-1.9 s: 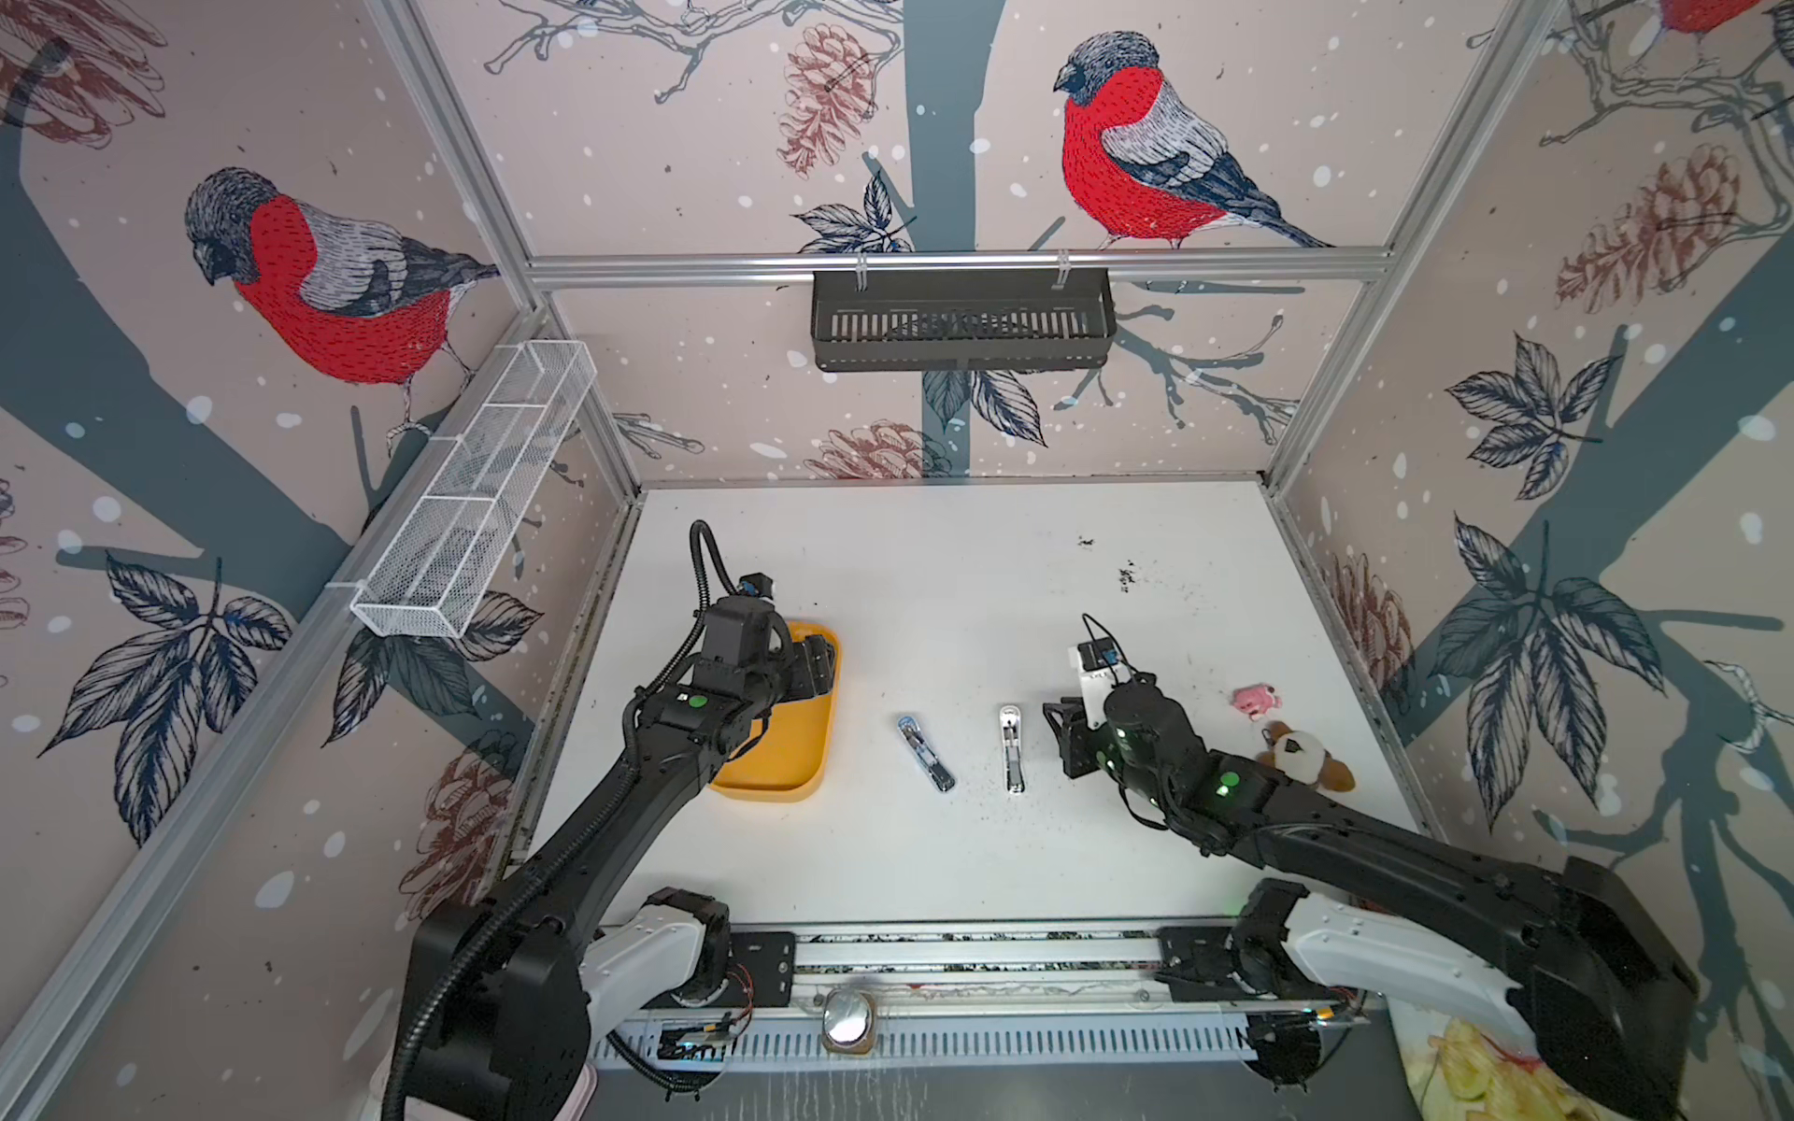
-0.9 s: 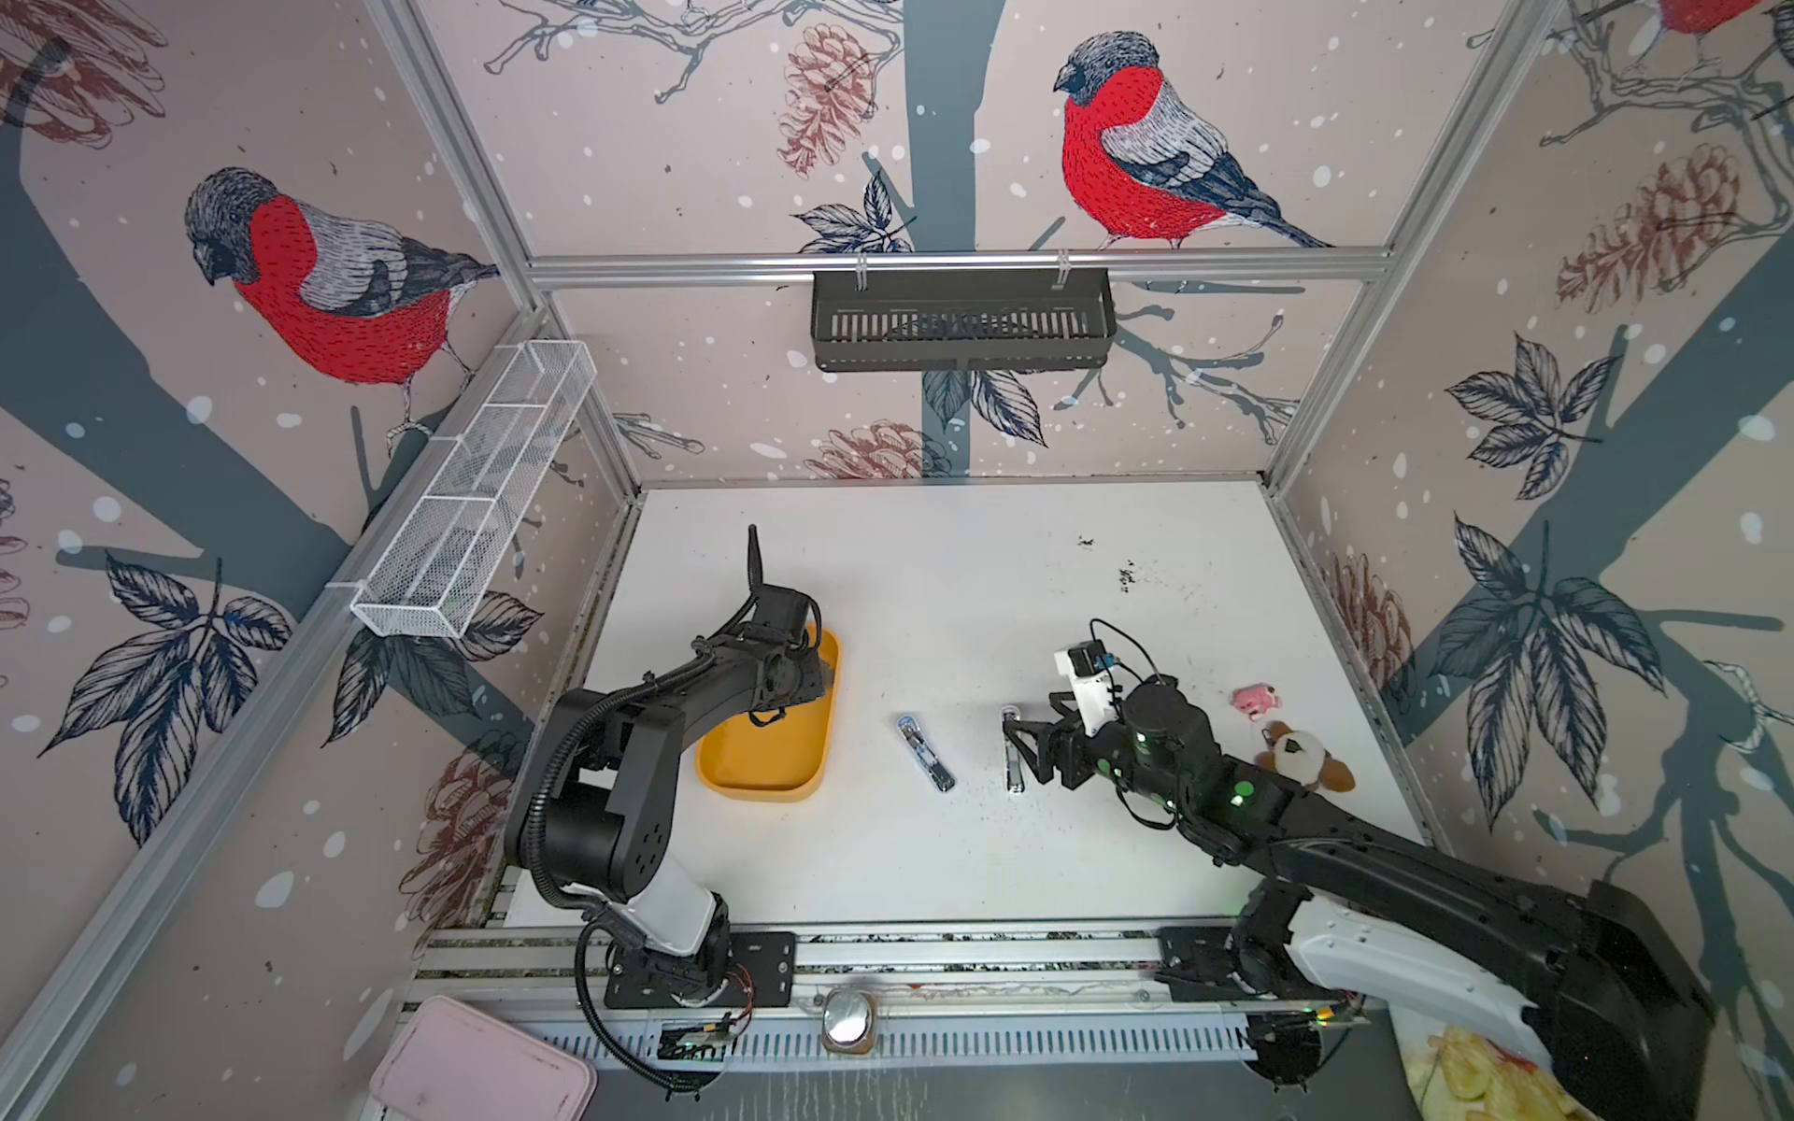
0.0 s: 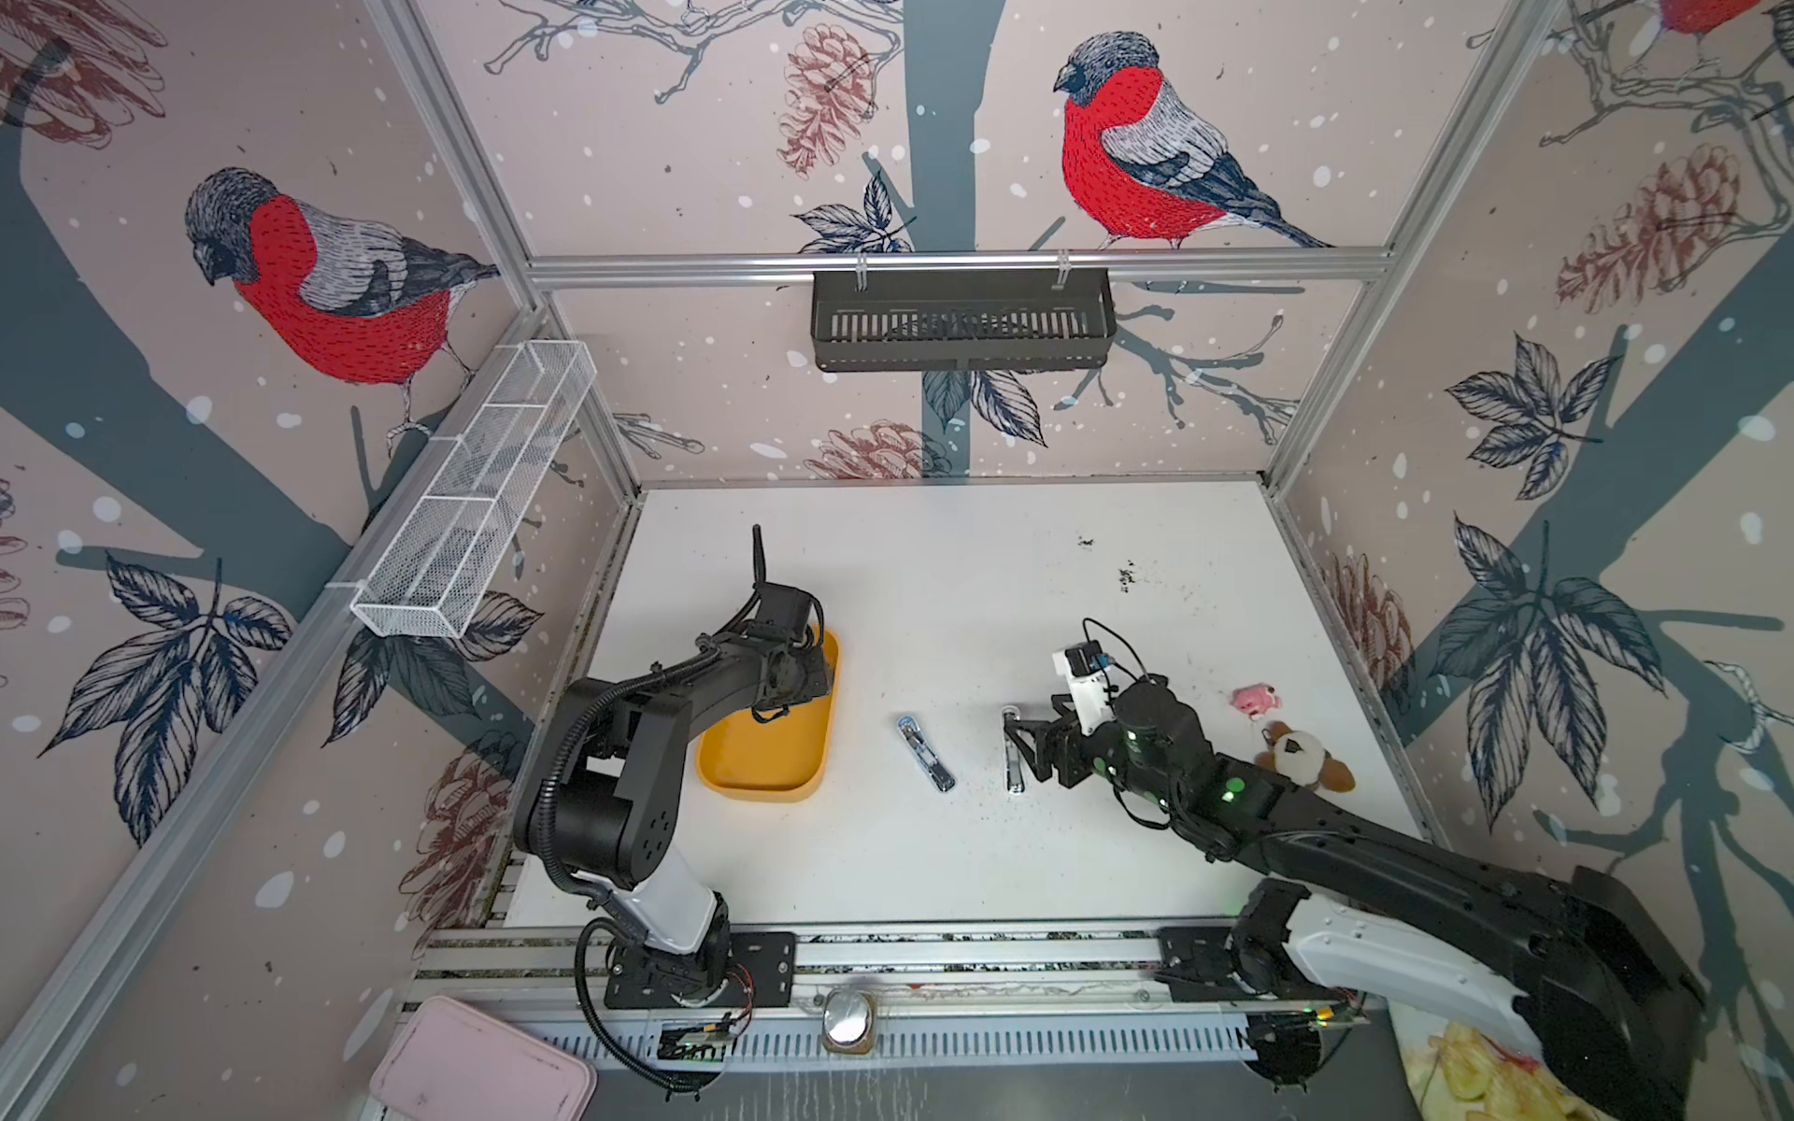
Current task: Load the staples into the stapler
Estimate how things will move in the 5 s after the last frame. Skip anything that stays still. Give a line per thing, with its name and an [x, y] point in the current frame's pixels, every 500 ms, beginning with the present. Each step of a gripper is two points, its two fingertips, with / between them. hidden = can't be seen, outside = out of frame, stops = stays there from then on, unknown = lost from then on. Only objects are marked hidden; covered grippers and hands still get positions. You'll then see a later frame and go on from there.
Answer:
small staple strip: hidden hidden [922, 647] [946, 641] [977, 636] [989, 638] stops
robot's left gripper: [801, 685]/[803, 684] [792, 670]/[794, 670] [874, 648]/[876, 648] [944, 639]/[944, 639] [977, 640]/[977, 641] stops
robot's right gripper: [1006, 724]/[1047, 701] [1015, 710]/[1057, 692] [1032, 665]/[1061, 656] [1043, 664]/[1050, 647] [1032, 657]/[1032, 640] [1017, 653]/[1017, 638] [1006, 650]/[1006, 636] stops

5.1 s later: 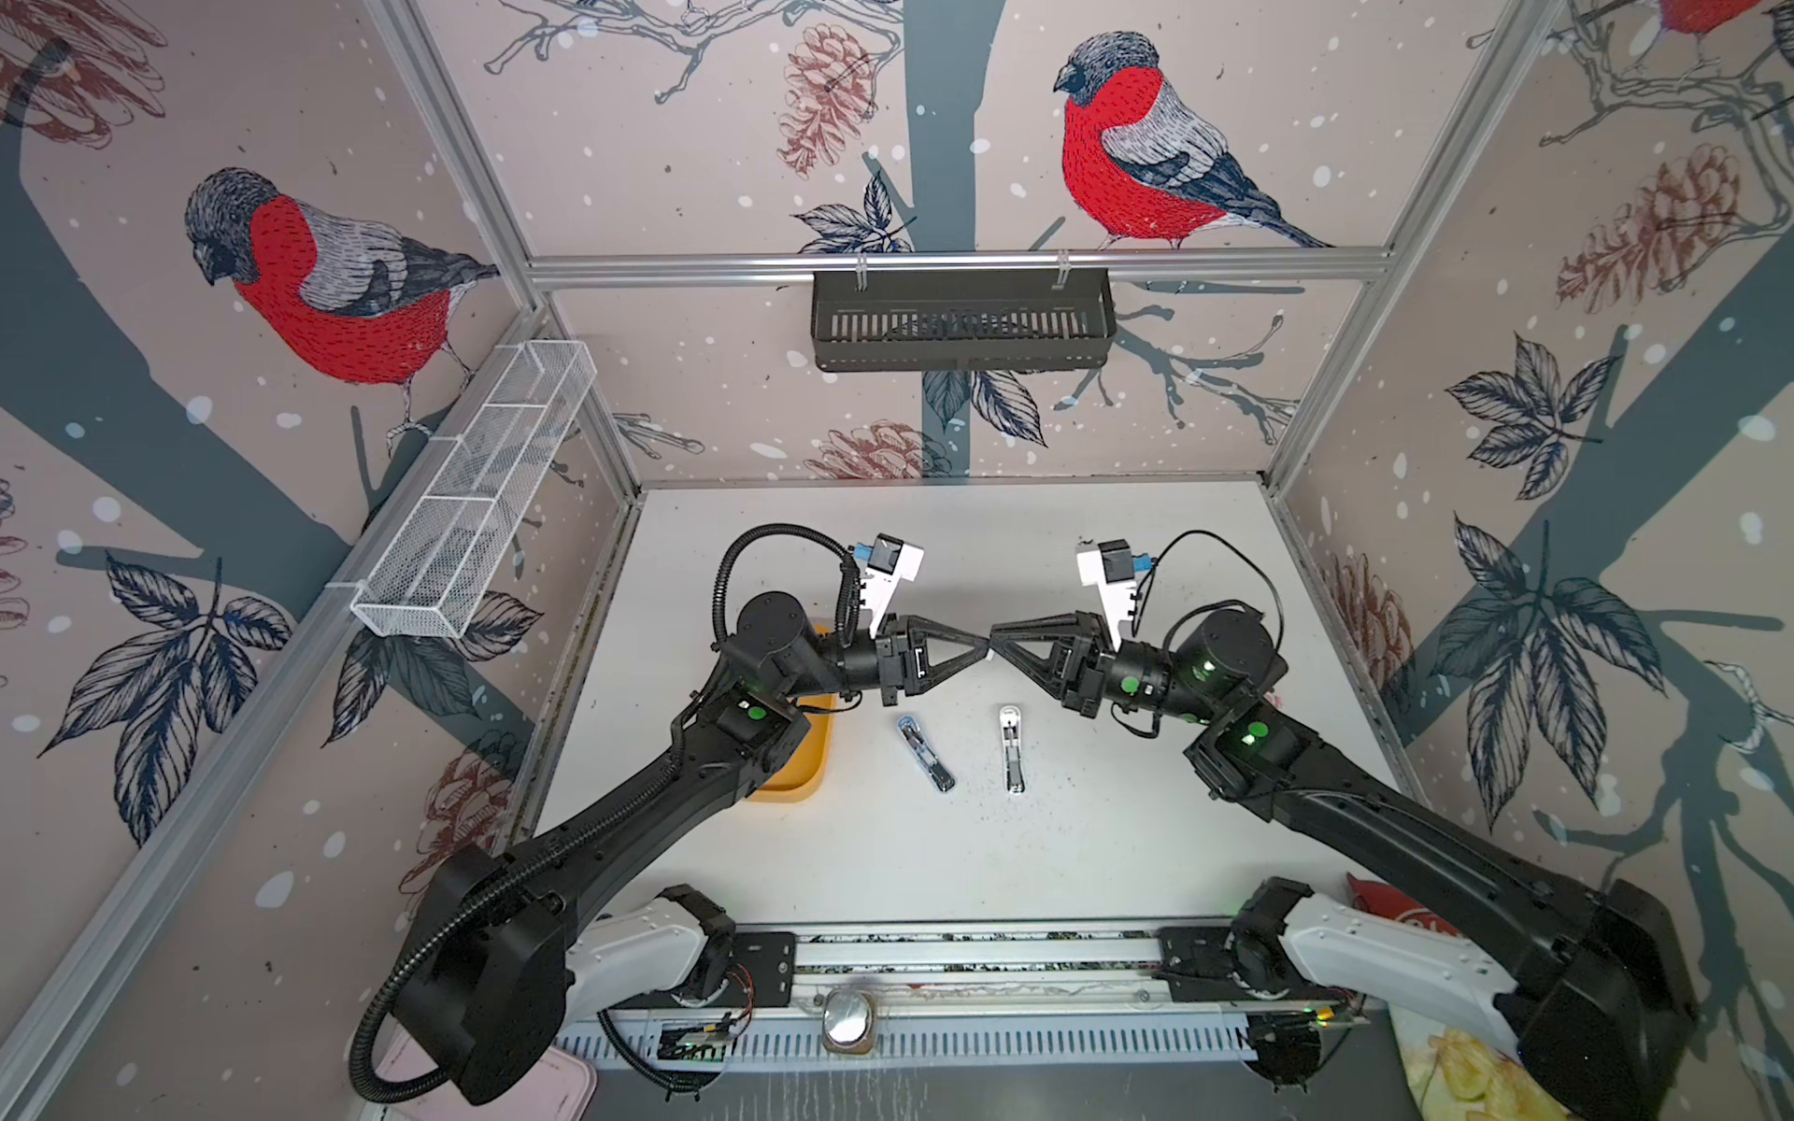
robot's left gripper: [988, 644]/[988, 645] [982, 641]/[984, 646] [922, 631]/[948, 657] [867, 670]/[904, 719] [854, 702]/[891, 757] [835, 700]/[875, 766] stops
robot's right gripper: [995, 650]/[995, 644] [996, 650]/[996, 644] [978, 650]/[981, 646] [940, 697]/[947, 692] [942, 724]/[949, 719] [930, 746]/[935, 742] [925, 754]/[930, 750] stops

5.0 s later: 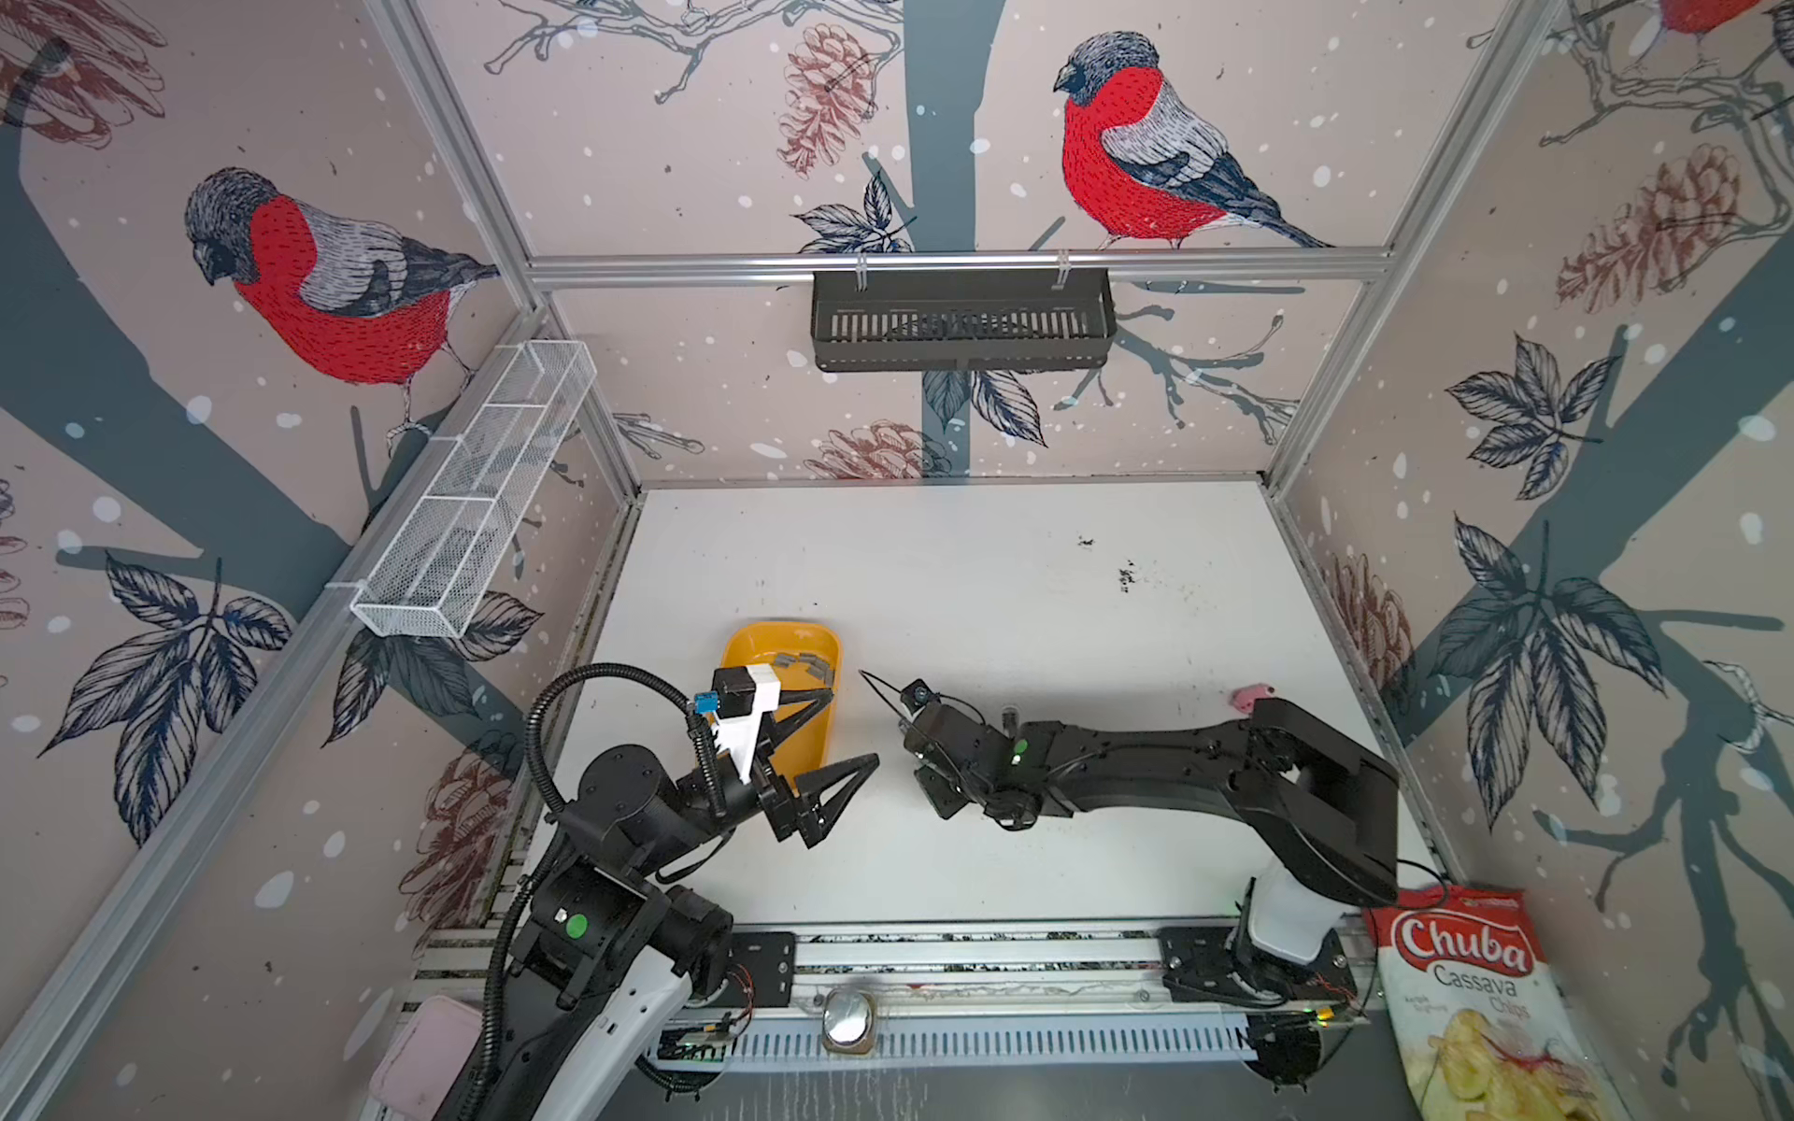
robot's left gripper: [833, 693]/[877, 755] [834, 693]/[877, 754] [835, 693]/[878, 753] [836, 692]/[880, 752] [852, 687]/[898, 726] [850, 678]/[906, 686] [847, 673]/[903, 675] [862, 687]/[916, 692] [899, 711]/[951, 721] [910, 712]/[960, 725] [924, 730]/[972, 747]
robot's right gripper: [929, 762]/[934, 759] [928, 767]/[935, 762] [925, 766]/[936, 759] [927, 751]/[938, 743] [986, 752]/[1015, 742] [1000, 767]/[1030, 757] [1005, 780]/[1031, 769] [1018, 772]/[1040, 764] [1041, 735]/[1056, 733] [1039, 734]/[1049, 732] [1034, 735]/[1041, 734]

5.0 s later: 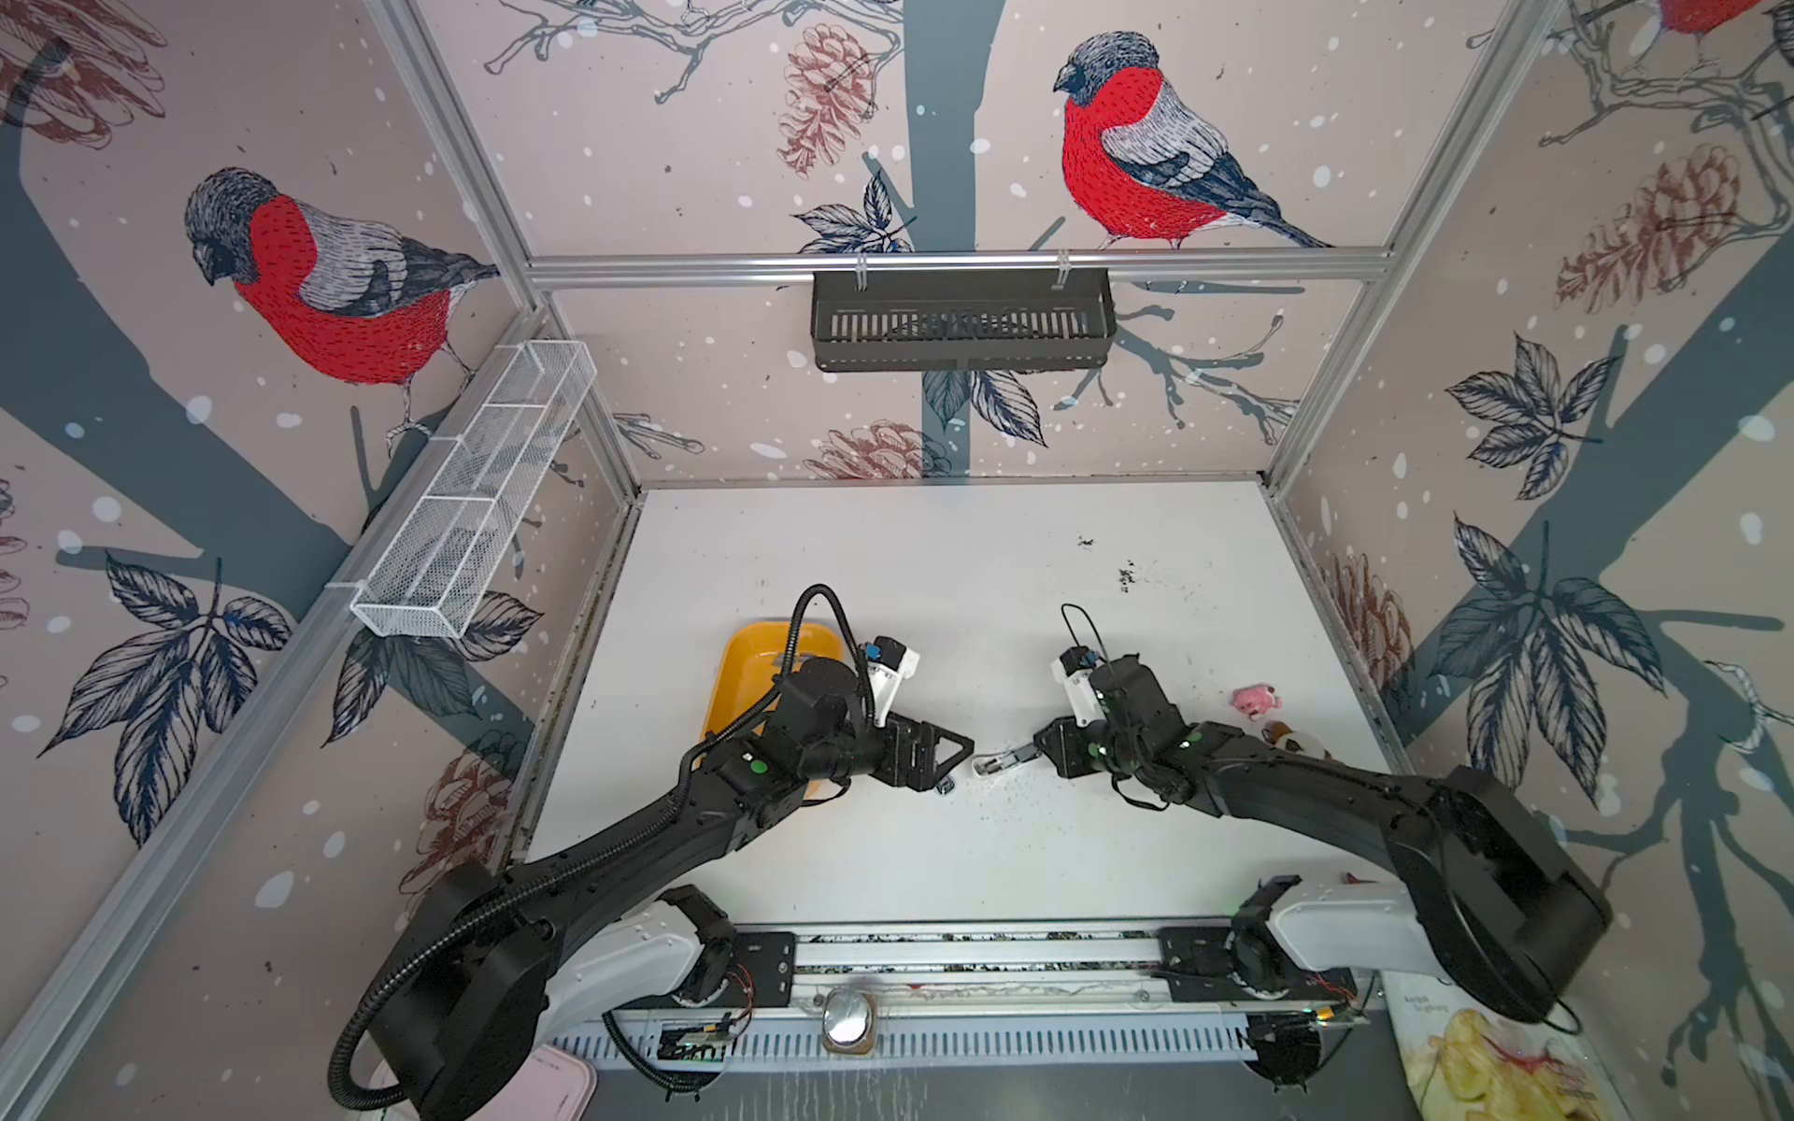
robot's left gripper: [924, 730]/[972, 747] [941, 756]/[989, 775] [948, 761]/[993, 775] [959, 768]/[993, 776] [964, 772]/[1000, 777] [973, 772]/[1007, 775] [992, 766]/[1021, 770] [1008, 762]/[1037, 766] [1009, 762]/[1038, 766] [1010, 761]/[1038, 765] [1026, 757]/[1052, 761]

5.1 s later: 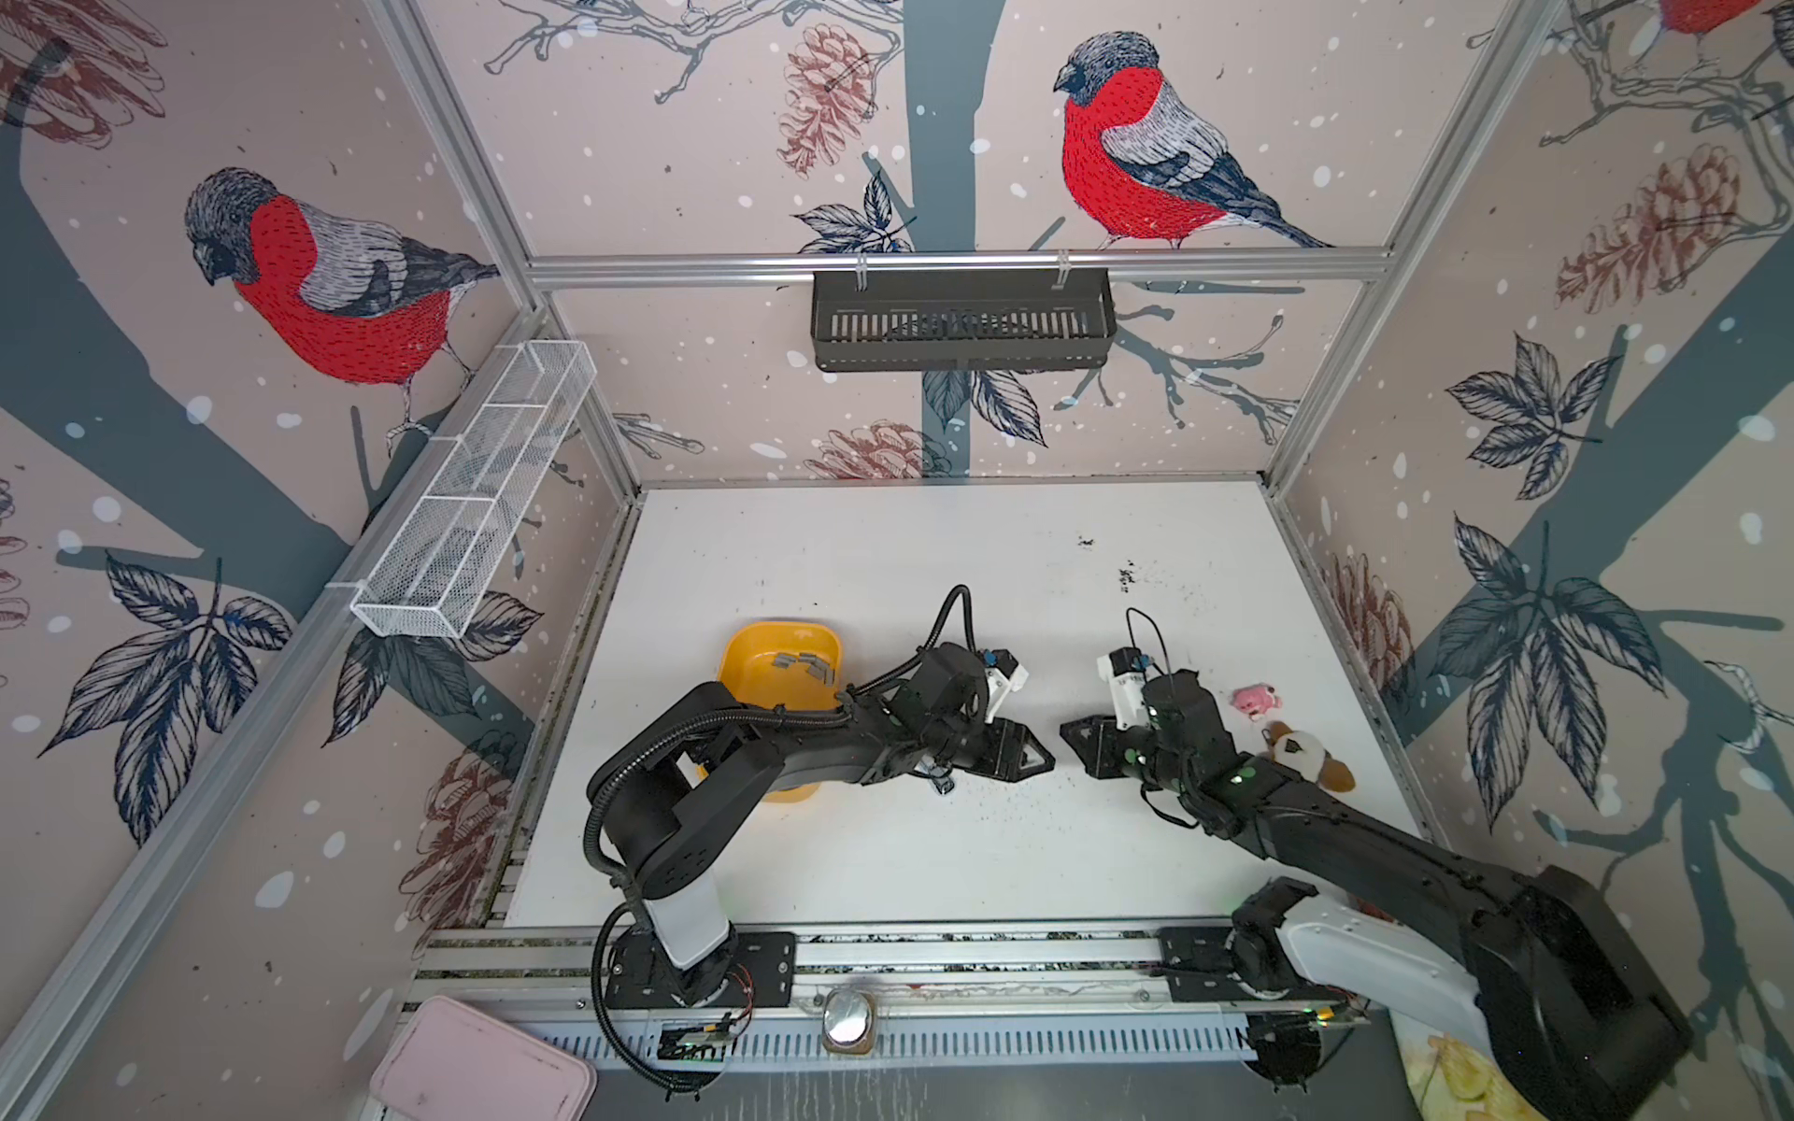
robot's left gripper: [1027, 760]/[1053, 765] [1026, 760]/[1053, 764] [1020, 752]/[1045, 757] [1021, 749]/[1041, 752] [1023, 751]/[1041, 755] [1025, 759]/[1044, 762] [1023, 759]/[1042, 762] [1019, 756]/[1038, 759] [1019, 752]/[1038, 755] [1011, 735]/[1042, 745] [1019, 721]/[1051, 742]

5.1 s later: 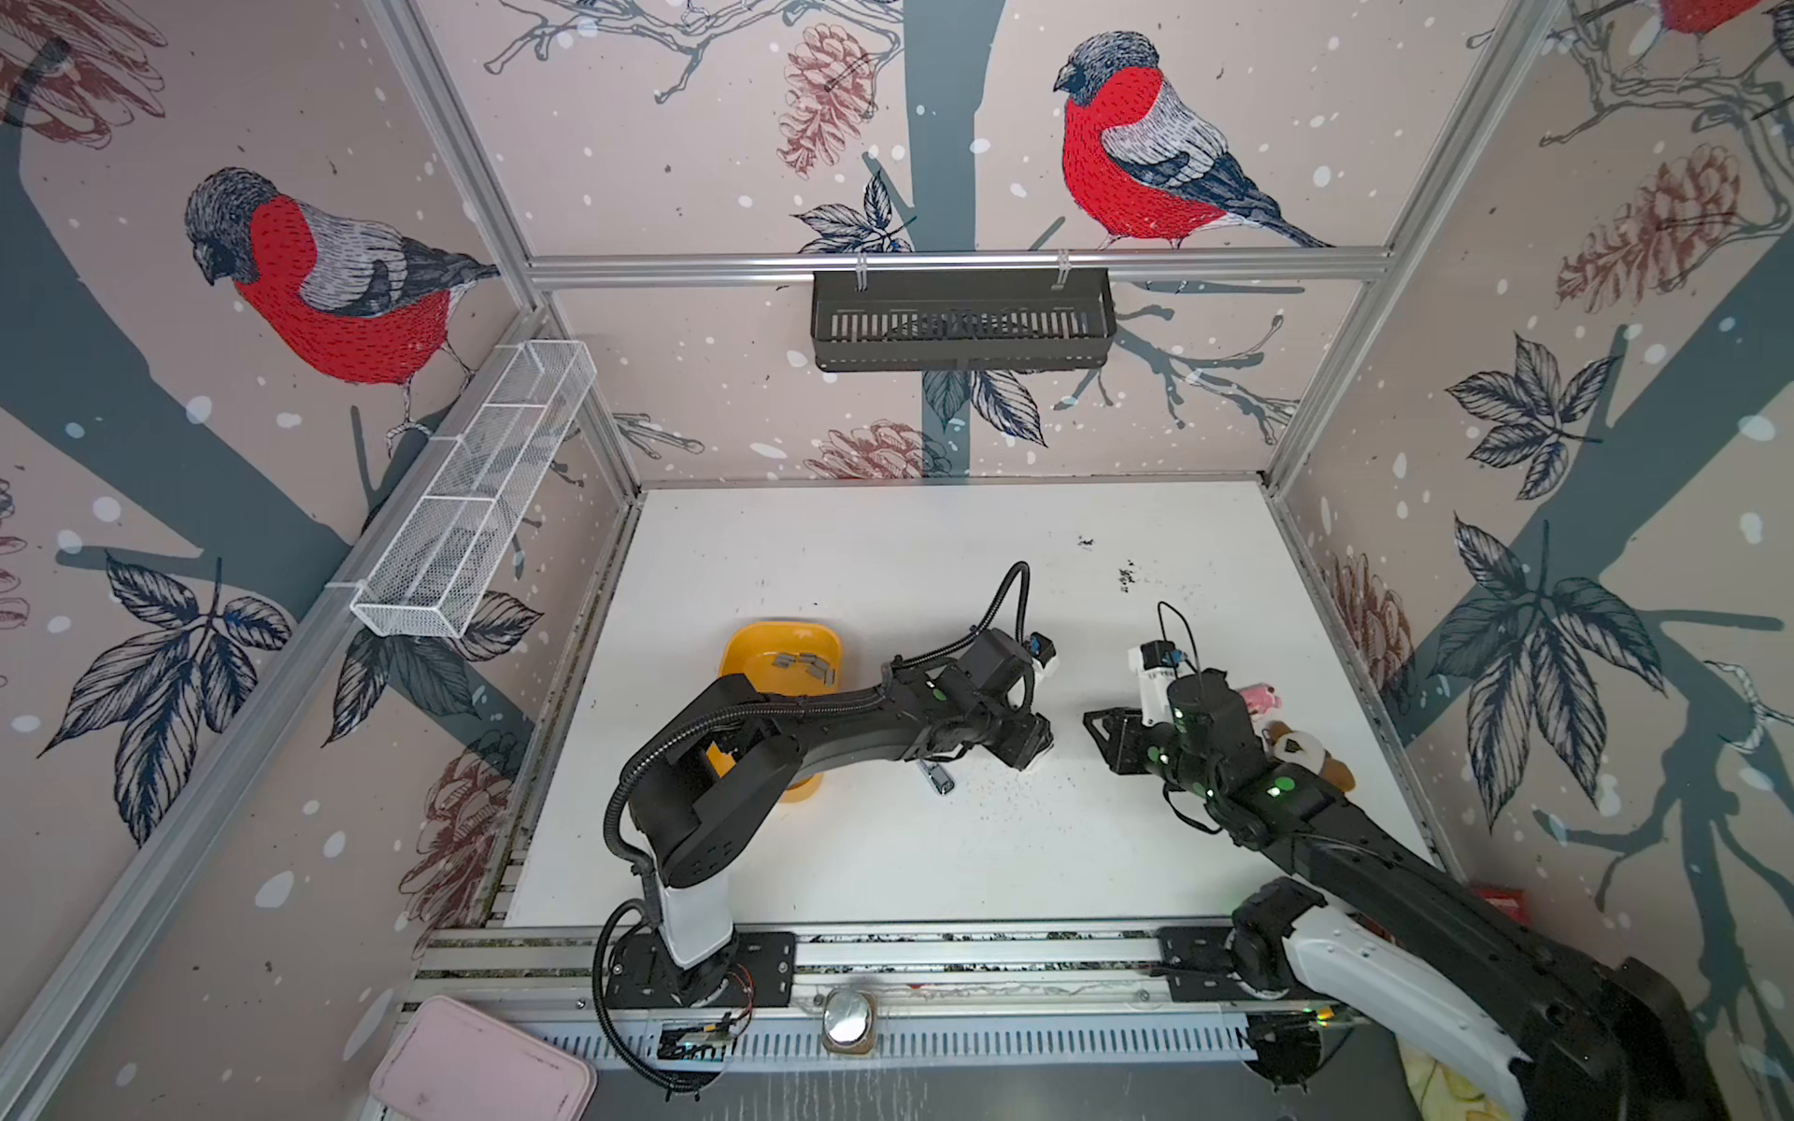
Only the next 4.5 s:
white stapler: [1012, 759] [1012, 759] [1012, 759] [1012, 759] [1011, 759] [1006, 742] [1006, 681] hidden [1012, 656] [1012, 656]
robot's left gripper: [1021, 721]/[1051, 742] [1029, 732]/[1048, 748] [1027, 735]/[1040, 746] [1008, 744]/[1020, 757] [1010, 748]/[1021, 762] [998, 732]/[1010, 745] [1013, 649]/[1025, 659] [1018, 640]/[1035, 656] [992, 612]/[1036, 643] [899, 668]/[963, 692]
robot's right gripper: [1084, 716]/[1099, 717] [1085, 719]/[1100, 720] [1085, 724]/[1099, 725] [1067, 727]/[1105, 727] [1067, 727]/[1105, 727] [1070, 725]/[1109, 725] [1070, 717]/[1123, 720] [1074, 715]/[1128, 718] [1069, 720]/[1122, 719] [995, 758]/[1037, 739]

